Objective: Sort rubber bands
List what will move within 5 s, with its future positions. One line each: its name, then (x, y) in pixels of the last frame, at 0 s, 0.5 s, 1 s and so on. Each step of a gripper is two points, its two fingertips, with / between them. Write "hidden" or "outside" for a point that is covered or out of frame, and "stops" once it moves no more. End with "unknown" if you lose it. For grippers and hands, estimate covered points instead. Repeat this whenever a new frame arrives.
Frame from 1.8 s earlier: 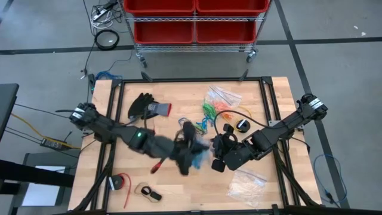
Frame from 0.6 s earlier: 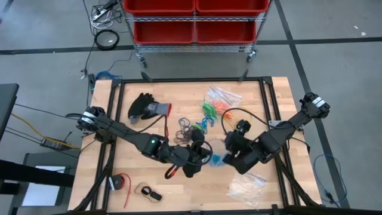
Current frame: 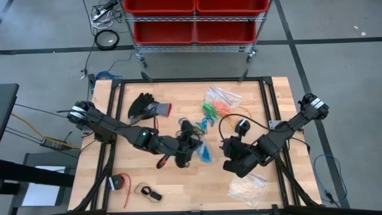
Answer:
clear bag of blue rubber bands: (204, 152) (184, 150) (186, 153) (186, 154) stops
bright blue rubber band: (204, 124) (204, 124) (204, 124) (204, 123) (203, 122) (212, 122) (213, 132) (213, 137) (213, 137) (214, 130) (207, 130)
thin blue rubber band: (203, 125) (203, 125) (203, 125) (203, 125) (203, 124) (213, 123) (213, 135) (213, 139) (213, 139) hidden hidden
robot's left gripper: (203, 143)/(203, 143) (181, 143)/(180, 143) (182, 145)/(181, 146) (181, 149)/(181, 150) stops
robot's right gripper: (220, 147)/(221, 142) (216, 139)/(218, 136) (208, 126)/(210, 123) (199, 125)/(201, 122) (202, 123)/(202, 123) (214, 124)/(214, 124) (217, 134)/(217, 132) (216, 139)/(218, 134) (214, 136)/(216, 132) (212, 126)/(212, 126) (208, 121)/(208, 121)

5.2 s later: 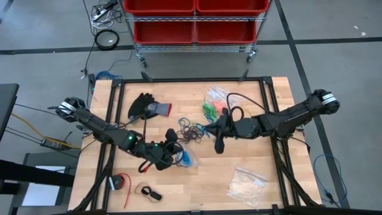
clear bag of blue rubber bands: (187, 156) (188, 152) (189, 149) stops
bright blue rubber band: (205, 131) (195, 143) (190, 150) stops
thin blue rubber band: hidden hidden (219, 138) (219, 138) (219, 138) (219, 138) (218, 139) (214, 140) (210, 140) (204, 143) (197, 147)
robot's right gripper: (202, 128)/(202, 128) (183, 144)/(183, 144) (186, 144)/(186, 144) (191, 149)/(192, 145) (212, 143)/(213, 138) (226, 139)/(228, 136) (220, 138)/(221, 134) (224, 137)/(224, 135) (216, 142)/(216, 141) (198, 148)/(198, 148) (191, 150)/(191, 150)

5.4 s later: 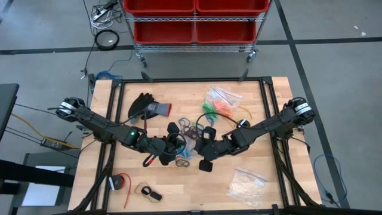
clear bag of blue rubber bands: (188, 148) (189, 149) (187, 145) (182, 140) stops
bright blue rubber band: (186, 151) (187, 151) (185, 147) (180, 142) stops
thin blue rubber band: (191, 150) (189, 152) (186, 148) (180, 143) stops
teal rubber band: (200, 127) (200, 127) (200, 127) (200, 127) (200, 127) (200, 127) (202, 128) (205, 136) (203, 148) stops
robot's left gripper: (186, 143)/(186, 143) (186, 143)/(186, 143) (183, 138)/(183, 139) (177, 135)/(177, 135) stops
robot's right gripper: (195, 150)/(195, 150) (193, 151)/(194, 147) (206, 146)/(208, 139) (206, 137)/(209, 133) (203, 134)/(205, 130) (202, 131)/(202, 130) (203, 126)/(203, 126) (206, 132)/(206, 132) (207, 145)/(207, 144) (203, 155)/(204, 149) (204, 154)/(204, 150)

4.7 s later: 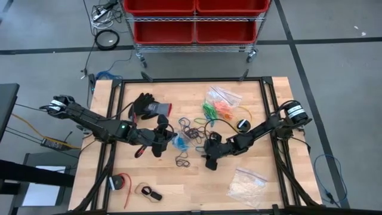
teal rubber band: (201, 149) (203, 149) (197, 147) (186, 145) (181, 143) stops
robot's right gripper: (202, 156)/(204, 148) (204, 151)/(204, 151) (201, 150)/(201, 150) (184, 146)/(184, 146) (181, 141)/(181, 141) (184, 144)/(184, 143) (186, 145)/(187, 140) (206, 146)/(208, 142) (211, 131)/(213, 128) (210, 124)/(212, 122) (210, 124)/(210, 124)

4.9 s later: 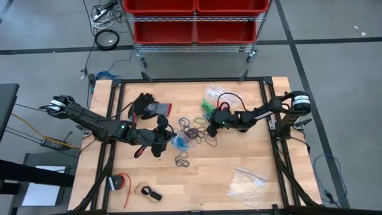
blue rubber band: (208, 118) (205, 124) (196, 131) (180, 143) (179, 142) (178, 142) (179, 142) stops
robot's right gripper: (209, 123)/(210, 122) (207, 127)/(207, 127) (196, 135)/(196, 135) (180, 144)/(180, 144) (184, 139)/(184, 139) (185, 142)/(185, 142) (186, 145)/(187, 139) (205, 138)/(206, 133) (215, 135)/(218, 131) (208, 132)/(211, 129) (210, 129)/(211, 128)

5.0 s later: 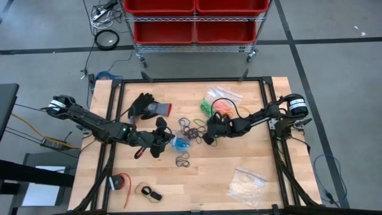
clear bag of blue rubber bands: (181, 142) (181, 142) (181, 142) (180, 142) (180, 141) (178, 136) (173, 129) stops
bright blue rubber band: (180, 144) (180, 144) (180, 144) (180, 144) (179, 142) (177, 136) (172, 130) stops
thin blue rubber band: (181, 145) (181, 145) (181, 145) (180, 144) (180, 142) (177, 137) (173, 131) stops
teal rubber band: (181, 143) (181, 143) (181, 143) (180, 143) (180, 142) (177, 136) (173, 129) stops
blue rubber band: (180, 143) (180, 143) (180, 143) (180, 143) (179, 141) (177, 136) (172, 129) stops
thin blue rubber band: (209, 125) (202, 129) (184, 142) (182, 142) (181, 141) (178, 137) (174, 130) stops
robot's left gripper: (175, 136)/(175, 137) (175, 136)/(175, 136) (175, 136)/(175, 136) (176, 135)/(175, 136) (175, 135)/(175, 136) (173, 128)/(173, 128) (166, 123)/(166, 123) stops
robot's right gripper: (210, 129)/(211, 128) (204, 129)/(205, 129) (185, 140)/(185, 140) (184, 142)/(184, 142) (181, 143)/(182, 141) (184, 144)/(186, 138) (193, 140)/(195, 134) (194, 130)/(195, 125) (186, 125)/(188, 120) (191, 122)/(191, 122) (193, 125)/(193, 125)

